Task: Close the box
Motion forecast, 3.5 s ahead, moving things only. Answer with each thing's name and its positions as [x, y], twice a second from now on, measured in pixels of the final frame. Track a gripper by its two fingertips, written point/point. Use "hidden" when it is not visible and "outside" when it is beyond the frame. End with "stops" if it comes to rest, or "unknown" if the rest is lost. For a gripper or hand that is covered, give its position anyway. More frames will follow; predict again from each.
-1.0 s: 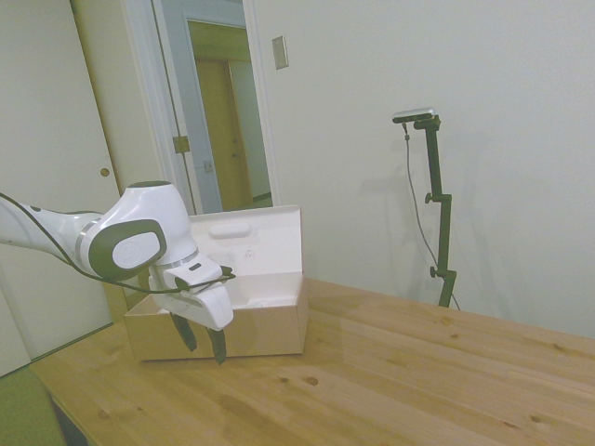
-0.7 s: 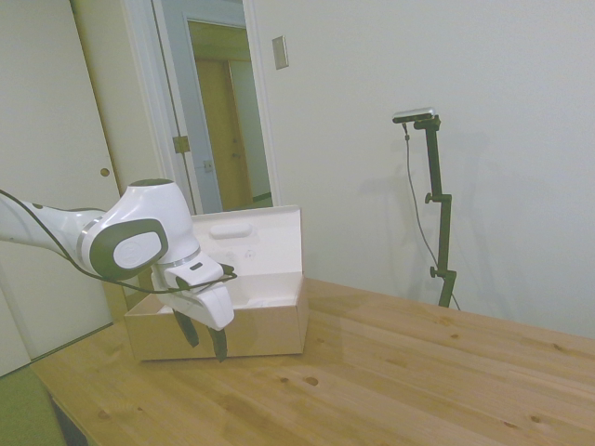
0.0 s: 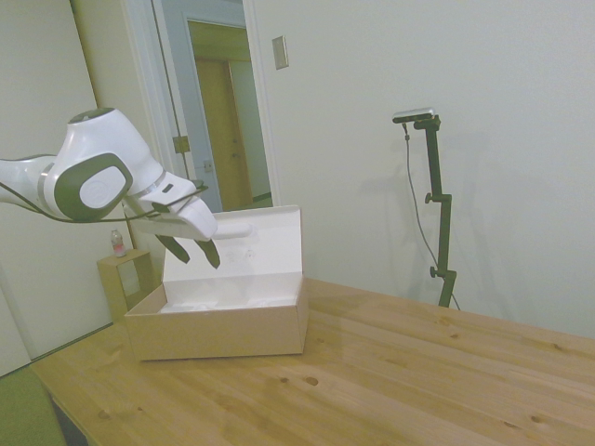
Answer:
cardboard box with hinged lid: [224, 289] [224, 289] [224, 289] [224, 289] [224, 289] [223, 288] [222, 287] [220, 312]
gripper: [216, 264]/[188, 259] [210, 209]/[183, 214] [220, 188]/[195, 197] [231, 190]/[207, 200] [243, 196]/[220, 206] [258, 206]/[236, 216] [245, 210]/[222, 218] [216, 232]/[194, 236]

